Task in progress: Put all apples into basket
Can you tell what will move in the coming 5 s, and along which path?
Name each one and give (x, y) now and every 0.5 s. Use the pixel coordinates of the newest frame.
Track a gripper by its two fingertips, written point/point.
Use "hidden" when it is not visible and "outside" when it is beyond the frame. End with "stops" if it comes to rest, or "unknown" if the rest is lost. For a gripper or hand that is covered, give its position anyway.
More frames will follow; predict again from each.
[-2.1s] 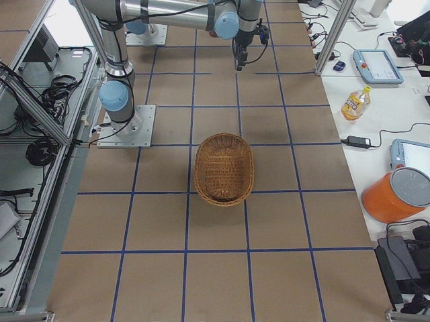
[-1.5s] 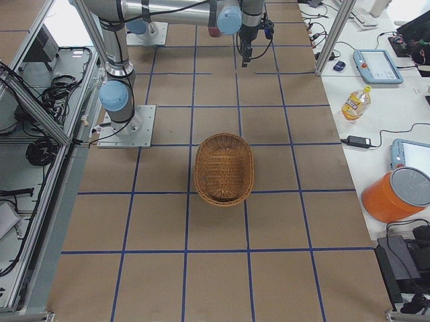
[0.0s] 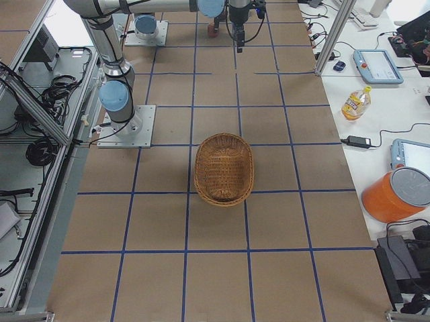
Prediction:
red-yellow apple: (214, 31) (216, 38) (218, 45) (220, 53) (223, 61) (226, 68) (226, 68) (226, 68) (226, 68) (230, 69) (235, 70)
robot's left gripper: (216, 24)/(216, 31) (215, 25)/(215, 32) (218, 29)/(219, 35) (222, 53)/(224, 58) (227, 63)/(229, 69) (238, 50)/(241, 57) (240, 12)/(240, 20) outside/(226, 3) (227, 6)/(226, 11) (223, 13)/(222, 17) (222, 13)/(221, 16)
robot's right gripper: (237, 39)/(239, 52) (236, 38)/(239, 51) (236, 38)/(239, 51) (236, 39)/(238, 52) (236, 40)/(239, 53) (236, 46)/(237, 59) (232, 47)/(231, 59) (227, 52)/(227, 62) (226, 60)/(227, 71) (228, 65)/(228, 74) (236, 65)/(237, 74)

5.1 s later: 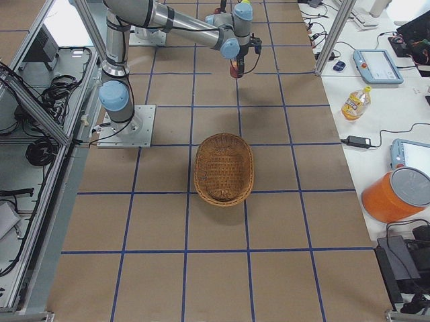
red-yellow apple: (236, 70) (235, 104) (233, 138) (227, 178) (235, 180) stops
dark red apple: (220, 13) (225, 38) (231, 61) (235, 67) (235, 67) (235, 67) (235, 67) (235, 67) (235, 67) (235, 67) (241, 71)
robot's left gripper: (222, 16)/(222, 18) (226, 39)/(227, 43) (234, 60)/(236, 64) (234, 61)/(237, 65) (243, 33)/(247, 37) (240, 10)/(239, 15) outside/(239, 5) (246, 0)/(242, 8) (247, 4)/(243, 12) stops
robot's right gripper: (239, 68)/(240, 77) (244, 97)/(245, 109) (236, 140)/(238, 154) (230, 173)/(233, 188) (230, 166)/(234, 185) (244, 132)/(253, 148) (250, 83)/(255, 97) (245, 54)/(248, 66) (239, 57)/(242, 69) (236, 61)/(240, 72) (236, 62)/(241, 72)

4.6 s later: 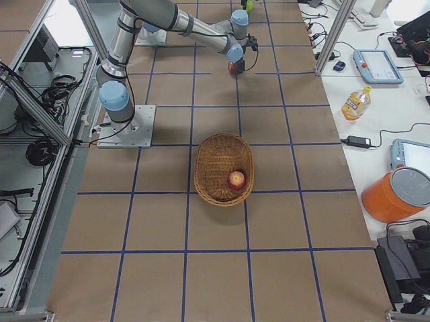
dark red apple: (235, 67) (242, 71) (249, 76) (249, 96) (244, 132) (239, 160) (237, 164) (236, 168) stops
green apple: (247, 6) (247, 10) (247, 14) (244, 27) (240, 51) (237, 70) (239, 75) (239, 78) stops
robot's left gripper: (249, 1)/(245, 9) (247, 4)/(243, 10) (246, 9)/(243, 14) (242, 35)/(240, 40) (239, 58)/(237, 63) (241, 57)/(241, 63) (251, 32)/(252, 35) (243, 8)/(244, 15) outside/(227, 2) outside outside
robot's right gripper: (236, 62)/(240, 72) (237, 62)/(241, 72) (248, 66)/(251, 76) (257, 99)/(260, 112) (253, 135)/(258, 150) (238, 153)/(244, 168) (233, 160)/(239, 175) (231, 153)/(238, 171) (238, 115)/(244, 132) (243, 74)/(245, 88) (247, 66)/(246, 78)

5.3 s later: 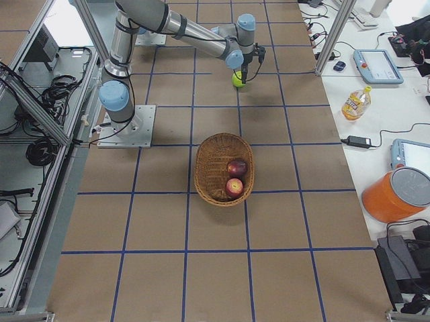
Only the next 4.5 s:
green apple: (239, 78) (239, 78) (244, 89) (249, 101) (247, 119) (233, 147) stops
robot's right gripper: (245, 71)/(244, 82) (242, 74)/(241, 86) (241, 75)/(241, 85) (251, 83)/(252, 95) (250, 114)/(255, 128) (236, 136)/(241, 153) (234, 129)/(240, 146) (238, 91)/(243, 108) (236, 50)/(237, 63) (238, 37)/(237, 50)

